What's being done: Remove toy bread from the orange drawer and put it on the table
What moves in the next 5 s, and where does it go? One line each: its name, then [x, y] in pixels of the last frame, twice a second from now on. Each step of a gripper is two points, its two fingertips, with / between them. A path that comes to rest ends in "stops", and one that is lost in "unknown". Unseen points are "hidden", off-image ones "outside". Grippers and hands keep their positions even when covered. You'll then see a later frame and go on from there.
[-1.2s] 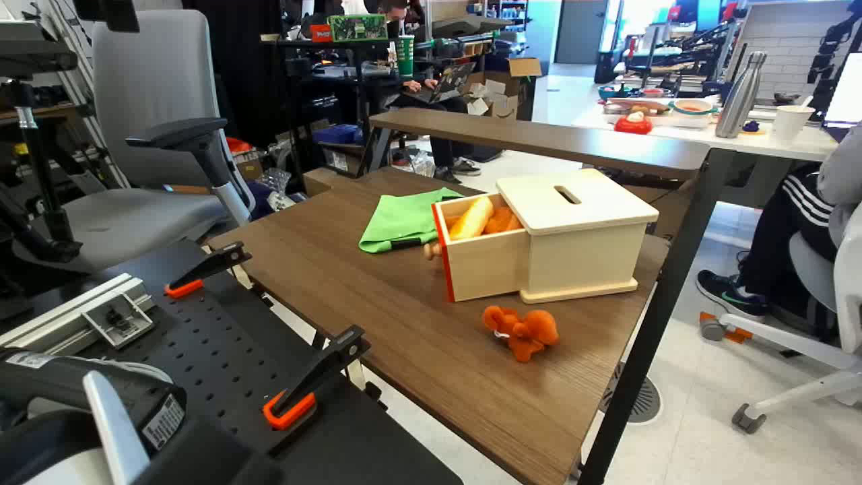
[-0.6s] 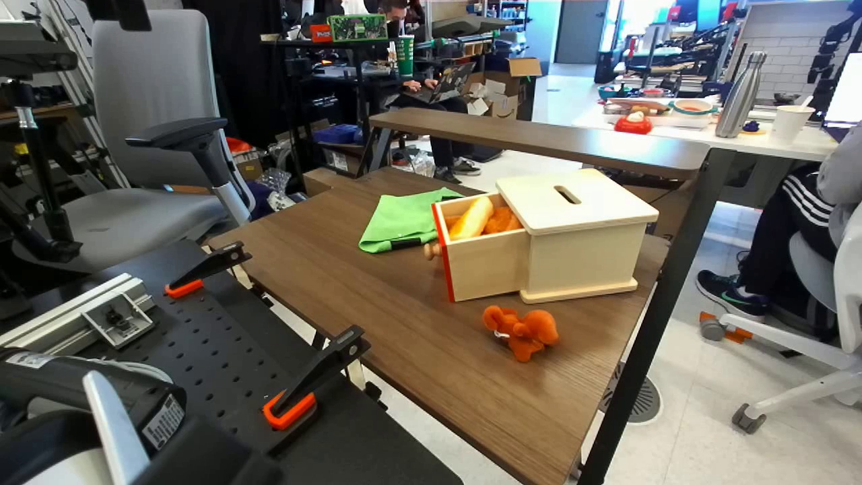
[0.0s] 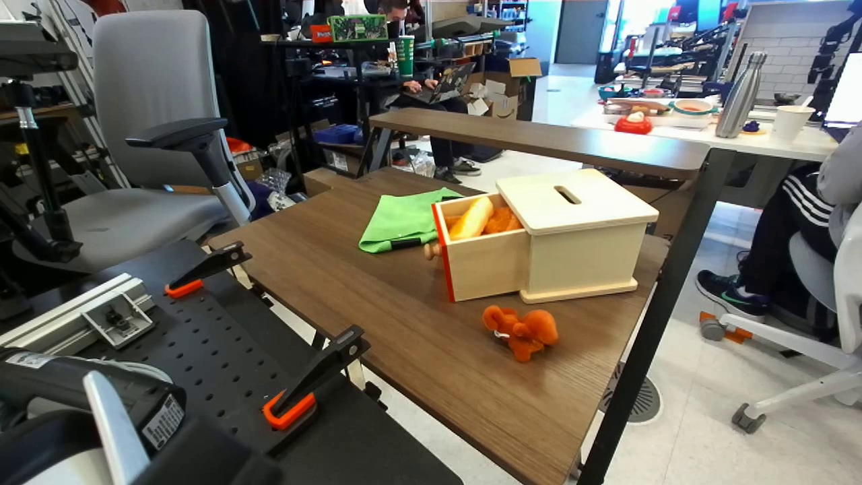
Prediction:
wooden drawer with orange front: [485, 245] [485, 245] [485, 245] [485, 245] [485, 245] [485, 245] [485, 245] [485, 245] [485, 245] [484, 245] [468, 245]
gripper: [249, 33]/[228, 29] [363, 69]/[345, 66] [419, 137]/[393, 131] [452, 177]/[417, 172] [484, 195]/[443, 191] [494, 207]/[452, 202] [497, 220]/[455, 214] [498, 223]/[456, 217] [498, 230]/[465, 224] [492, 236]/[474, 232] [474, 234]/[456, 229]

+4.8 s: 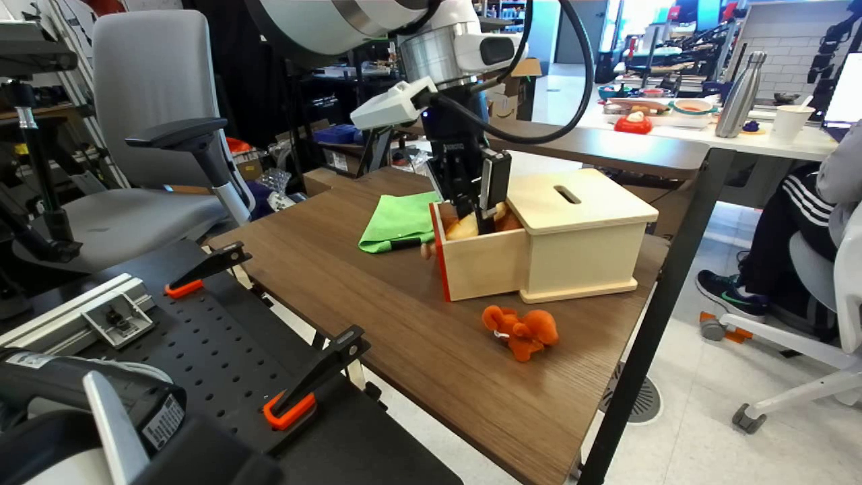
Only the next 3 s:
yellow toy bread: [474, 222] [432, 208] [382, 210] [353, 228] [339, 257] [335, 267] [335, 267]
wooden drawer with orange front: [482, 245] [446, 245] stops
gripper: [489, 236]/[471, 232] [450, 220]/[432, 215] [407, 206]/[388, 201] [350, 236]/[330, 232] [345, 268]/[325, 263] [361, 274]/[322, 264] [364, 240]/[316, 231]

